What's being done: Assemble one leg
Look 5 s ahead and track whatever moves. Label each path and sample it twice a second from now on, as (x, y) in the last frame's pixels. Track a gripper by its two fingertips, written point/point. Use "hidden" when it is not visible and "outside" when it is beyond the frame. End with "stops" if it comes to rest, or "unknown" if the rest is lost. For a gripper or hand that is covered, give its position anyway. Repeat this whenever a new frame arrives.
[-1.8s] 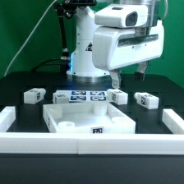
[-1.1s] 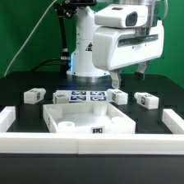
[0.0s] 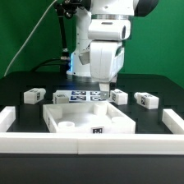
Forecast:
white square tabletop: (86, 118) (86, 118) (86, 118) (86, 118) (86, 118) (86, 119) (86, 119) (91, 119) (113, 120) (128, 122) (135, 123)
gripper: (105, 97)/(110, 90) (99, 101)/(97, 93) (97, 102)/(93, 94) (88, 104)/(80, 95) (87, 111)/(79, 101) (85, 113)/(81, 107) (83, 110)/(82, 109) (83, 110)/(83, 109) (112, 111)/(111, 110) (131, 114)/(130, 113) (134, 114)/(134, 114)

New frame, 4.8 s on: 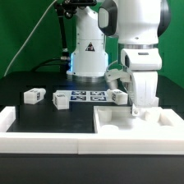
gripper: (135, 114)/(134, 113) (136, 117)/(132, 111) (136, 119)/(131, 109) (141, 101)/(137, 94) (138, 98)/(140, 92) (140, 98)/(155, 94) (143, 98)/(164, 94) (145, 96)/(166, 92) (142, 98)/(162, 95) (143, 104)/(162, 101) (144, 105)/(160, 102)

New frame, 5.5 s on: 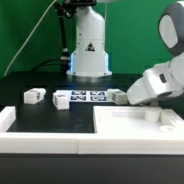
white table leg with tags: (147, 100) (149, 81) (151, 77) (149, 78) (143, 78) (143, 80) (145, 84) (165, 87) (169, 90) (173, 93) (174, 99)
gripper: (148, 104)/(156, 102) (150, 87)/(159, 85) (152, 80)/(161, 78) (148, 78)/(158, 76) (143, 77)/(153, 75) (140, 70)/(151, 70) (139, 75)/(150, 75) (170, 80)/(181, 80) (173, 82)/outside (171, 81)/(182, 81) (172, 89)/outside

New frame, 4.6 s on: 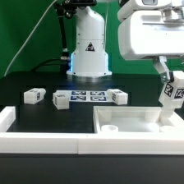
white square tabletop: (135, 123) (135, 123) (135, 123) (136, 122) (134, 121) (131, 121) stops
white table leg with tags: (174, 93) (174, 100) (174, 106) (174, 108) (170, 111) (164, 112) stops
gripper: (171, 82)/(182, 81) (174, 90)/outside (172, 92)/outside (171, 95)/(182, 94) (167, 99)/(179, 99) (159, 101)/(171, 101) (151, 102)/(178, 101) (149, 92)/(177, 92) (148, 97)/(176, 94) (151, 95)/(178, 89) (155, 97)/(182, 93)

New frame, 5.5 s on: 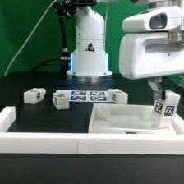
white square tabletop: (131, 121) (131, 121) (131, 121) (133, 122) (135, 122) (137, 122) stops
white table leg with tags: (165, 112) (167, 111) (169, 111) (170, 112) (170, 113) (171, 114) stops
gripper: (162, 99)/(178, 97) (164, 99)/(177, 97) (165, 99)/(180, 97) (163, 98)/(179, 98) (162, 98)/(177, 99) (168, 98)/(178, 100) (162, 97)/outside (156, 102)/outside (159, 108)/outside (162, 108)/outside (166, 108)/(181, 106)

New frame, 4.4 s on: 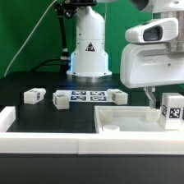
gripper: (159, 108)/outside (166, 108)/(181, 106) (164, 108)/(180, 108) (167, 107)/(180, 109) (170, 107)/(177, 110) (173, 107)/(178, 111) (166, 105)/outside (158, 103)/outside (156, 105)/outside (164, 105)/(180, 105) (163, 104)/(179, 106)

